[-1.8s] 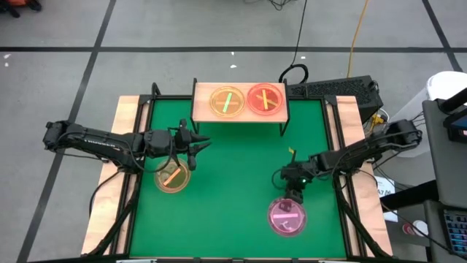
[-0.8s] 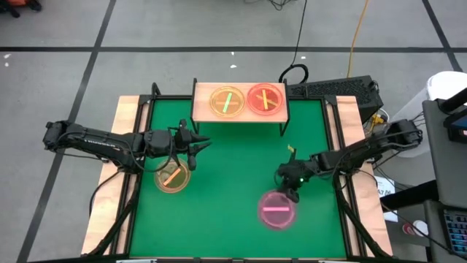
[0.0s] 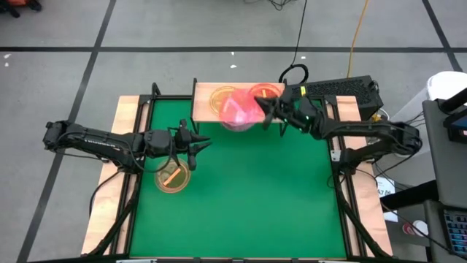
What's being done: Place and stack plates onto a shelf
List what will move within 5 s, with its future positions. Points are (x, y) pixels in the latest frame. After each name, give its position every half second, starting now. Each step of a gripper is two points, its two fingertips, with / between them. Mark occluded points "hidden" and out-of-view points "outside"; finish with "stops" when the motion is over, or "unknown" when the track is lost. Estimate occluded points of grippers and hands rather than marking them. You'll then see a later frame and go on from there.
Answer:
pink translucent plate: (239, 110) (225, 95) (225, 103) stops
orange translucent plate: (172, 175) (172, 175) (172, 175) (172, 175) (172, 175) (172, 175) (172, 175) (174, 174) (176, 171) (185, 165) (207, 145)
robot's left gripper: (211, 138)/(212, 143) (210, 139)/(211, 144) (210, 140)/(211, 144) (208, 144)/(209, 148) (198, 150)/(199, 154) (190, 165)/(192, 168) (186, 179)/(188, 182) (185, 181)/(186, 184) (185, 183)/(186, 186) (191, 182)/(191, 182) (208, 164)/(208, 164)
robot's right gripper: (255, 98)/(255, 98) (240, 84)/(240, 84) (237, 85)/(239, 83) (244, 97)/(246, 90) (255, 117)/(257, 110) (253, 127)/(255, 120) (252, 133)/(254, 125) (252, 133)/(254, 126) (253, 138)/(254, 131) (254, 139)/(255, 132) (254, 148)/(255, 140)

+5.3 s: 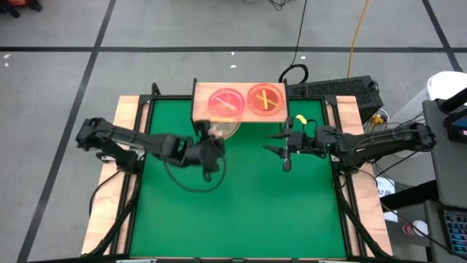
orange translucent plate: (223, 123) (225, 113) (227, 104) (229, 97) (229, 96) (229, 98) (228, 101) stops
robot's left gripper: (222, 138)/(222, 138) (226, 114)/(226, 114) (229, 114)/(229, 114) (231, 114)/(231, 114) (231, 114)/(231, 114) (233, 113)/(233, 113) (231, 112)/(232, 114) (227, 111)/(227, 114) (212, 119)/(213, 123) (192, 133)/(193, 136) (175, 136)/(176, 139)
robot's right gripper: (262, 145)/(263, 138) (267, 148)/(268, 141) (271, 147)/(271, 140) (276, 145)/(277, 138) (276, 146)/(276, 139) (276, 146)/(276, 139) (276, 146)/(276, 139) (276, 146)/(276, 140) (290, 145)/(290, 138) (295, 147)/(295, 140) (298, 145)/(298, 138)

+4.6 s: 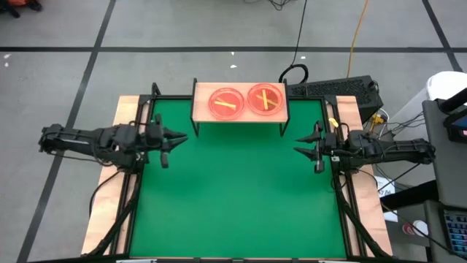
robot's left gripper: (188, 135)/(189, 138) (174, 136)/(174, 140) (177, 145)/(177, 148) (182, 149)/(182, 152) stops

